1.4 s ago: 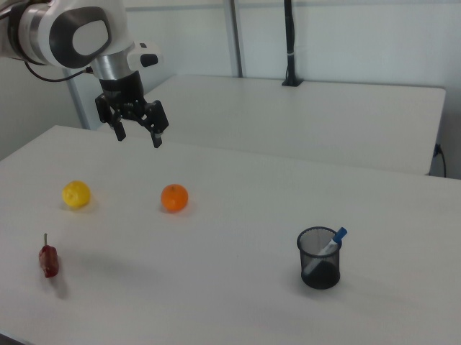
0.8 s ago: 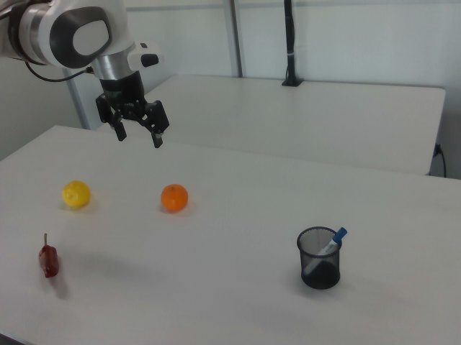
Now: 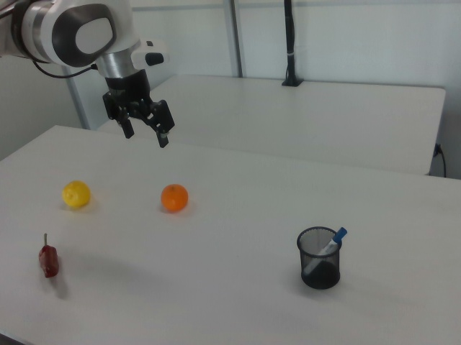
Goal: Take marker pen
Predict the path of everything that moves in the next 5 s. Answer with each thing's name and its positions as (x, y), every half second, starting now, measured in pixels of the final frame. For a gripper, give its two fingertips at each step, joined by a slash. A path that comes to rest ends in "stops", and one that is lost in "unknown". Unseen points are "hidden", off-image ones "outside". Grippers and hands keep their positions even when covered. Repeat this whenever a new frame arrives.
blue and white marker pen: (325, 252) (325, 252) (325, 252) (325, 252) (325, 252) (325, 252) (325, 252) (325, 252) (325, 253) (327, 250) (330, 228)
gripper: (164, 145)/(133, 137) (202, 141)/(172, 130) (247, 150)/(221, 137) (292, 173)/(276, 153) (321, 200)/(311, 173) (336, 222)/(328, 198) (344, 237)/(337, 216) (349, 245)/(342, 225) (348, 247)/(344, 234) (348, 242)/(346, 236) (357, 219)/(354, 213)

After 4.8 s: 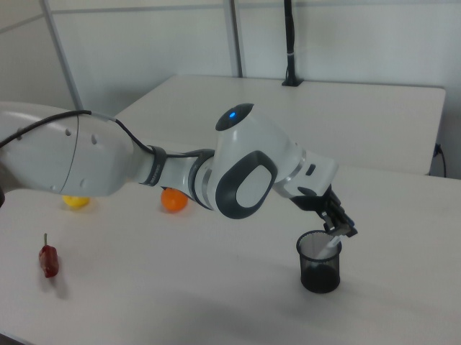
blue and white marker pen: (330, 245) (329, 192) (287, 158) (207, 144) (159, 162) (124, 194) (106, 217) (101, 231) (98, 240) (100, 243) (100, 244)
gripper: (354, 234)/(352, 228) (359, 176)/(356, 169) (316, 132)/(314, 125) (228, 120)/(225, 115) (152, 142)/(149, 138) (133, 178)/(127, 176) (124, 200)/(119, 198) (117, 218)/(112, 216) (118, 223)/(109, 221) (127, 221)/(100, 214) (129, 208)/(102, 201)

